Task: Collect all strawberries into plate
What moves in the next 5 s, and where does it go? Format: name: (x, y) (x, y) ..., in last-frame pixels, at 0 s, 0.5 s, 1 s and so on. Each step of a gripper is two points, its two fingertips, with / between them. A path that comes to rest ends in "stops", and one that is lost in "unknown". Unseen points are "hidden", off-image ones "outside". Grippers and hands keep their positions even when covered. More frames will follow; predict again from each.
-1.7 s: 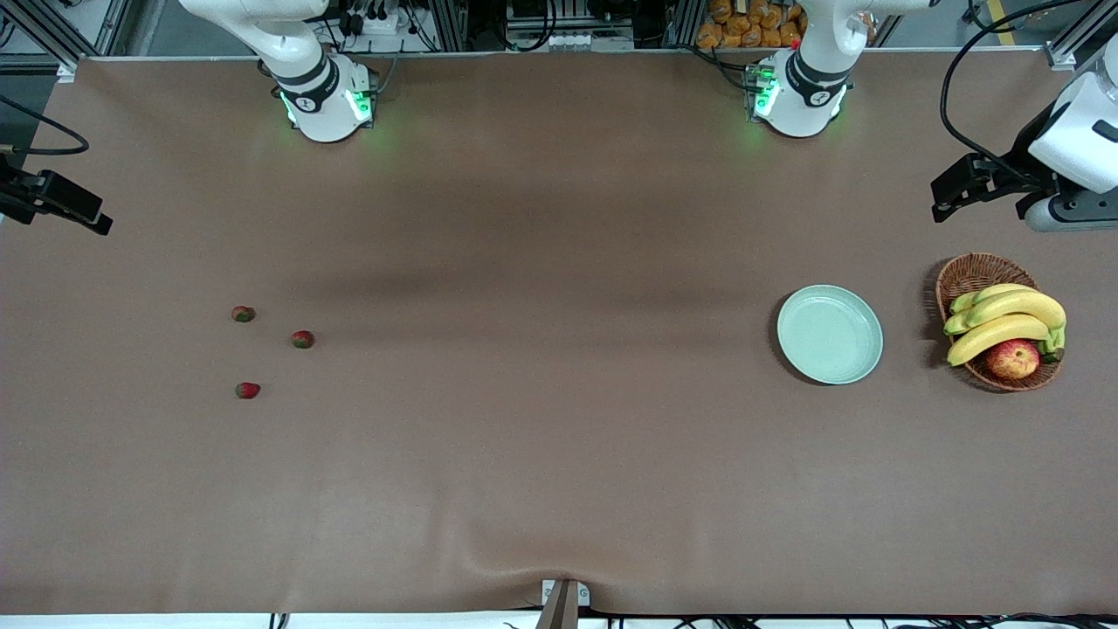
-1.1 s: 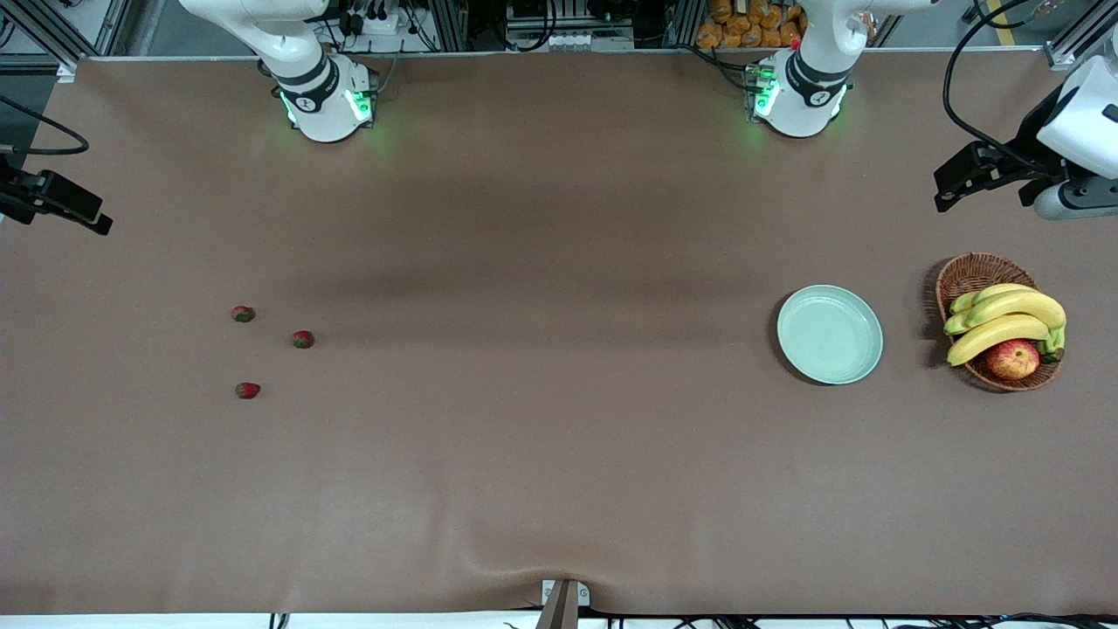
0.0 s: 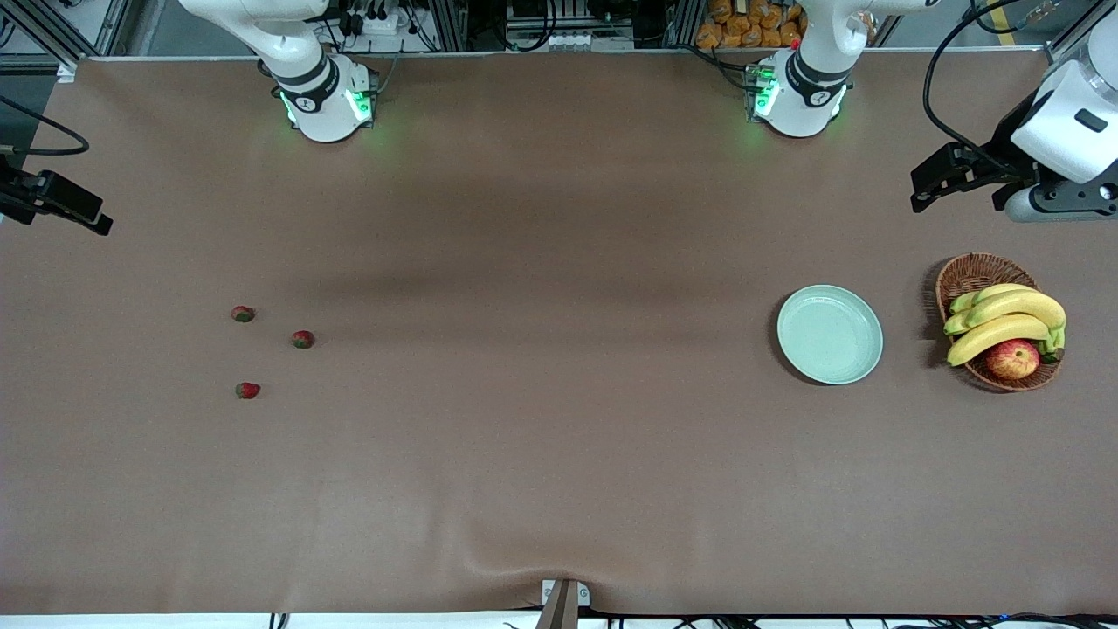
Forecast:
robot's left gripper: (916, 208)/(991, 205) (919, 207)/(994, 204) (930, 210)/(1004, 205) (945, 211)/(1018, 204) (944, 212)/(1016, 204) (938, 213)/(1009, 205) (937, 213)/(1009, 205) (935, 213)/(1006, 206) (930, 214)/(1000, 207) stops
robot's right gripper: (38, 219)/(108, 229) (42, 229)/(111, 238) (100, 304)/(165, 309) (182, 341)/(242, 343) (209, 359)/(264, 361) (252, 354)/(300, 356) (265, 335)/(309, 339) (270, 334)/(312, 341) (275, 336)/(317, 342) (282, 336)/(316, 342) (293, 338)/(309, 341)

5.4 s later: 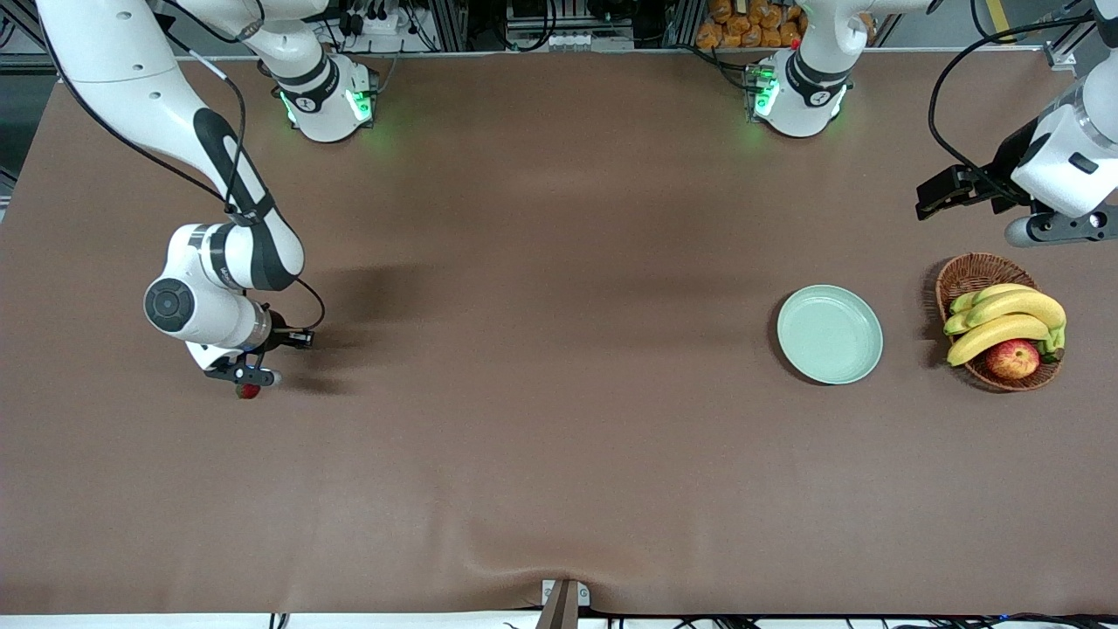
red strawberry: (302, 339) hidden hidden hidden hidden hidden (615, 309) stops
robot's left gripper: (921, 215)/(990, 208) (920, 214)/(989, 207) (920, 214)/(989, 207) (919, 214)/(988, 207) (919, 214)/(988, 207) (920, 215)/(988, 208) (919, 216)/(988, 209) (918, 216)/(986, 209) (918, 217)/(986, 210) (915, 217)/(984, 211) (820, 251)/(885, 245)
robot's right gripper: (293, 340)/(307, 342) (288, 359)/(304, 360) (350, 375)/(368, 374) (453, 379)/(471, 377) (525, 370)/(542, 369) (593, 319)/(609, 317) (600, 309)/(626, 305) (535, 332)/(586, 332) (339, 389)/(393, 401) (213, 399)/(266, 406) (210, 400)/(259, 401)

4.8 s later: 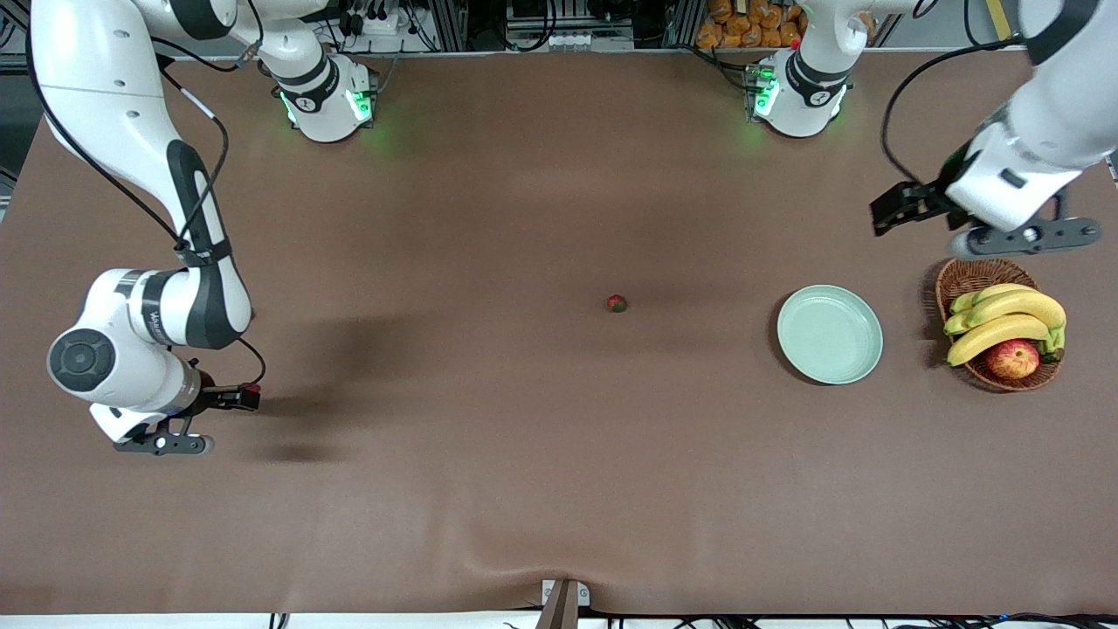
robot's left gripper: (882, 230)/(950, 223) (716, 275)/(775, 266) (596, 277)/(646, 265) (588, 300)/(631, 286) (591, 306)/(629, 292) (600, 305)/(630, 294) (618, 313)/(632, 307) (710, 326)/(727, 320) (801, 329)/(817, 325) (840, 343)/(857, 339) (837, 356)/(882, 346)
robot's right gripper: (197, 403)/(248, 406) (216, 394)/(264, 395) (215, 387)/(261, 390) (220, 387)/(265, 392) (222, 388)/(265, 394) (233, 390)/(260, 394) (237, 398)/(254, 399) (254, 412)/(272, 412) (332, 394)/(350, 393) (446, 370)/(464, 370) (531, 368)/(548, 371)

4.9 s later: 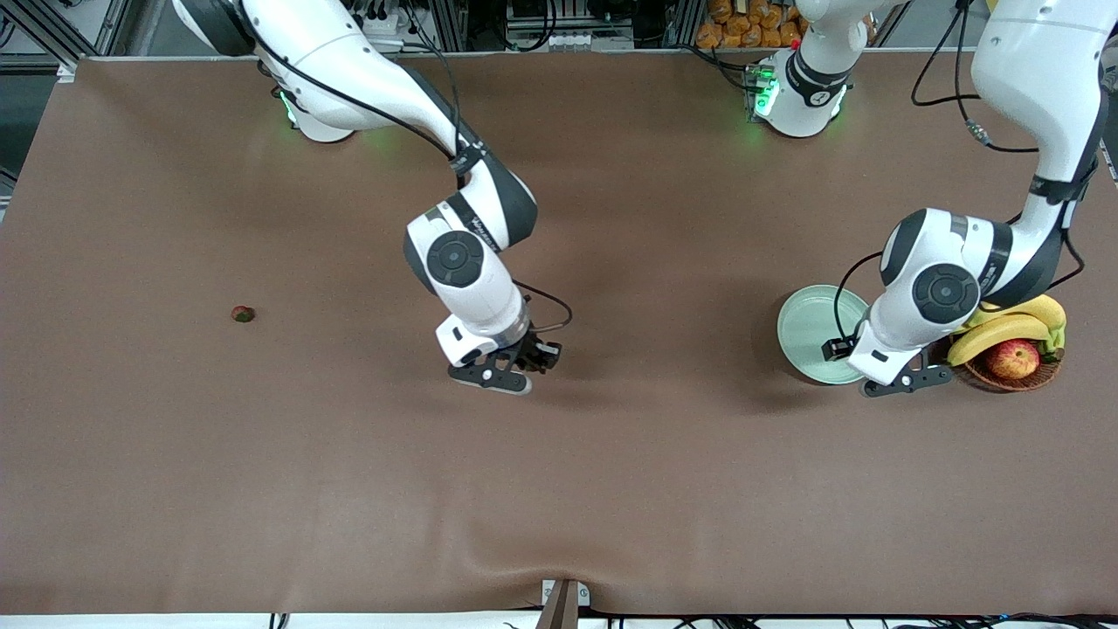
robot's left gripper: (837, 355)/(876, 347) (811, 330)/(866, 317) (743, 317)/(793, 299) (696, 317)/(742, 296) (655, 340)/(696, 316) (595, 364)/(642, 354) (595, 357)/(640, 366) (590, 363)/(629, 373) (600, 371)/(610, 373) (624, 389)/(631, 390) (707, 370)/(714, 370)
robot's right gripper: (523, 366)/(541, 369) (580, 376)/(597, 378) (599, 375)/(615, 376) (586, 380)/(626, 383) (489, 406)/(540, 412) (319, 409)/(374, 414) (221, 376)/(277, 377) (220, 345)/(268, 346) (217, 327)/(262, 327) (217, 312)/(260, 313) (221, 306)/(264, 307)

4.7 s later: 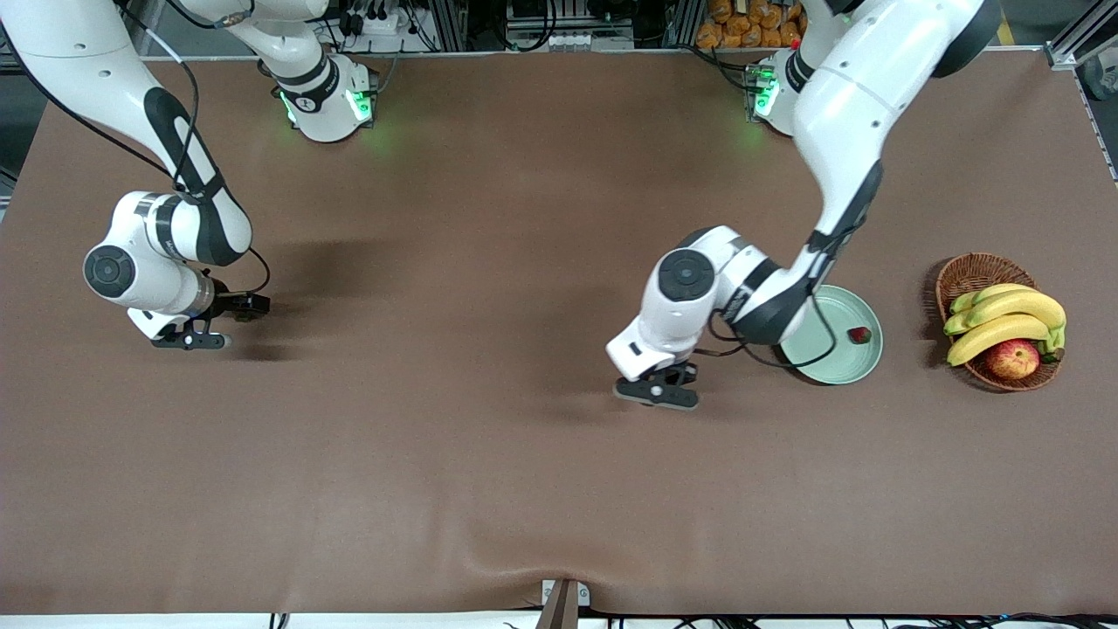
robot's left gripper: (644, 386)/(651, 387) (756, 348)/(764, 349) (811, 311)/(821, 311) (823, 318)/(865, 316) (831, 327)/(889, 319) (840, 316)/(902, 306) (854, 292)/(923, 280) (850, 272)/(921, 261) (842, 275)/(912, 264) (828, 279)/(896, 270) (789, 304)/(851, 295)
robot's right gripper: (219, 307)/(263, 309) (227, 306)/(261, 307) (227, 307)/(261, 307) (232, 310)/(257, 311) (230, 319)/(246, 320) (250, 348)/(267, 346) (369, 362)/(387, 360) (510, 339)/(528, 340) (574, 319)/(590, 319) (568, 322)/(598, 321) (478, 361)/(528, 364)

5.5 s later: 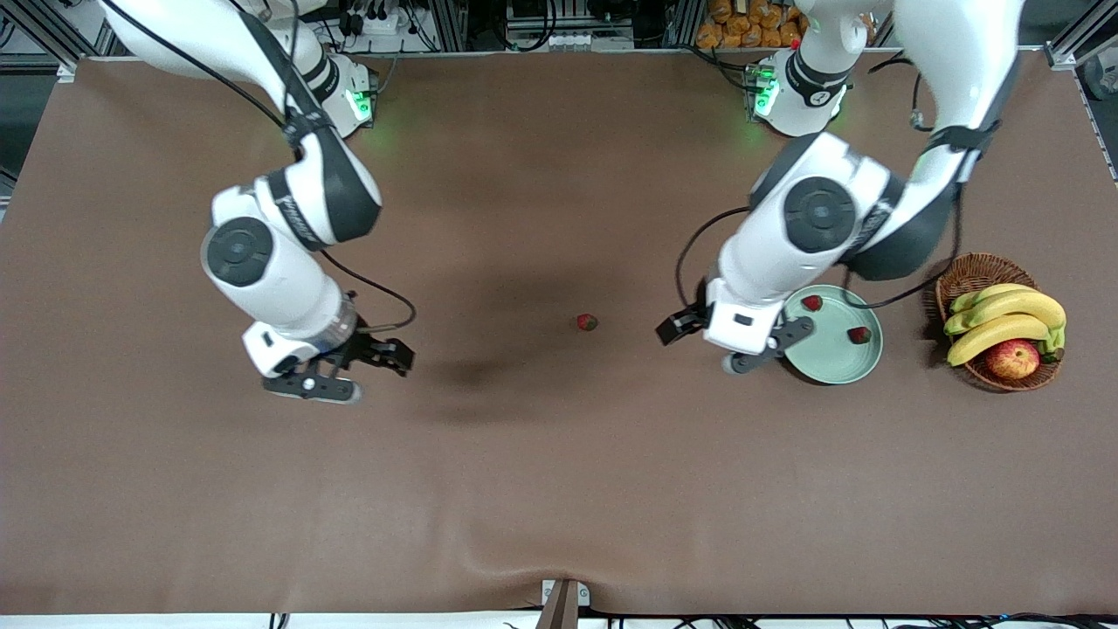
red strawberry: (585, 321) (585, 321) hidden hidden hidden hidden hidden hidden hidden hidden (837, 310)
robot's left gripper: (671, 338)/(718, 313) (605, 339)/(635, 302) (586, 341)/(613, 305) (579, 341)/(603, 311) (575, 336)/(595, 311) (577, 330)/(587, 319) (621, 355)/(631, 342) (741, 337)/(755, 327) (833, 330)/(849, 322) (814, 346)/(855, 326) (814, 344)/(866, 319)
robot's right gripper: (348, 365)/(400, 371) (197, 339)/(256, 340) (80, 295)/(145, 291) (43, 252)/(112, 249) (31, 226)/(98, 223) stops

